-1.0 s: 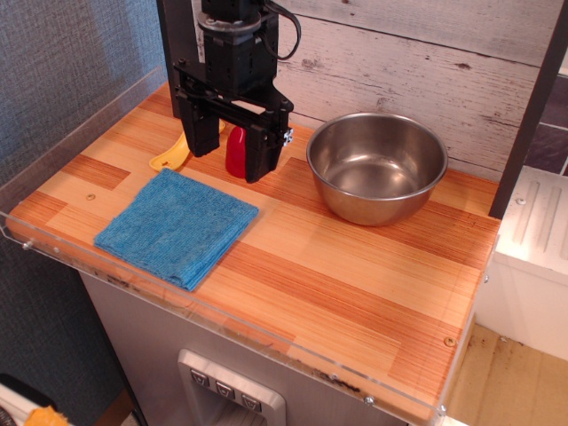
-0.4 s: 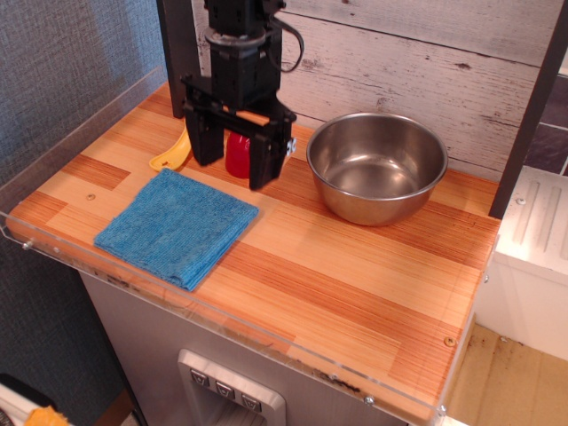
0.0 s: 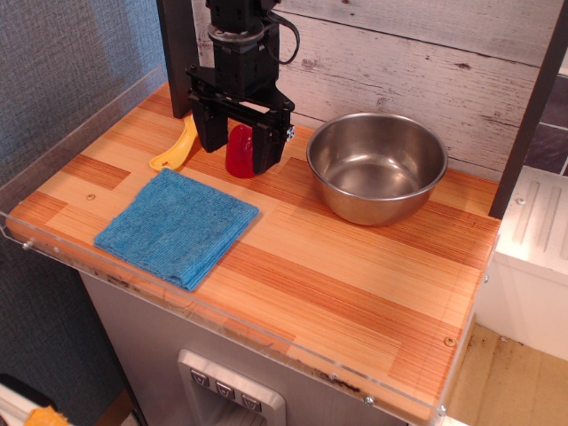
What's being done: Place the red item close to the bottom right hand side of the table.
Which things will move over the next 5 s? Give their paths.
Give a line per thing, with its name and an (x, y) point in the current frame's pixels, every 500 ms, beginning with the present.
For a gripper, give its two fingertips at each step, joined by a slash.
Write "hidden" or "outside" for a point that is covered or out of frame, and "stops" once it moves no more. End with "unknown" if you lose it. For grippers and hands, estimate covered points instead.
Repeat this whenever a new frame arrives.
red plastic cup: (243, 152) (243, 152) (243, 152) (240, 150) (276, 181) (321, 220) (355, 261) (370, 297) (381, 304) (376, 306) (376, 306)
black robot gripper: (213, 148)/(262, 170) (215, 150)/(263, 170) (217, 151)/(264, 170) (218, 152)/(261, 167) (251, 181)/(298, 202) (292, 218)/(346, 246) (323, 259)/(383, 288) (337, 297)/(403, 321) (346, 304)/(415, 329) (326, 215)/(402, 241) (275, 134)/(341, 159)

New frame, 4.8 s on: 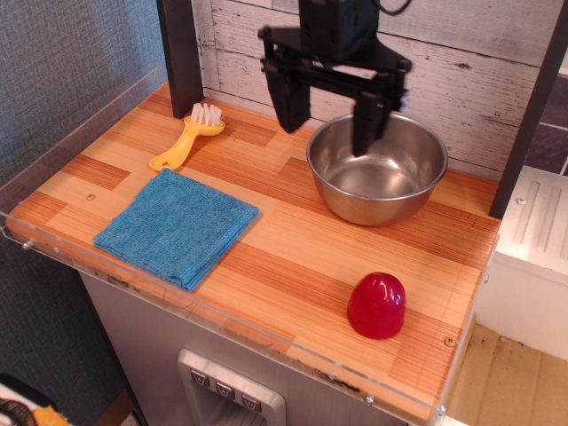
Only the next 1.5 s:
black robot gripper: (293, 130)/(361, 154) (249, 141)/(310, 166) (236, 149)/(297, 174) (234, 152)/(296, 177)

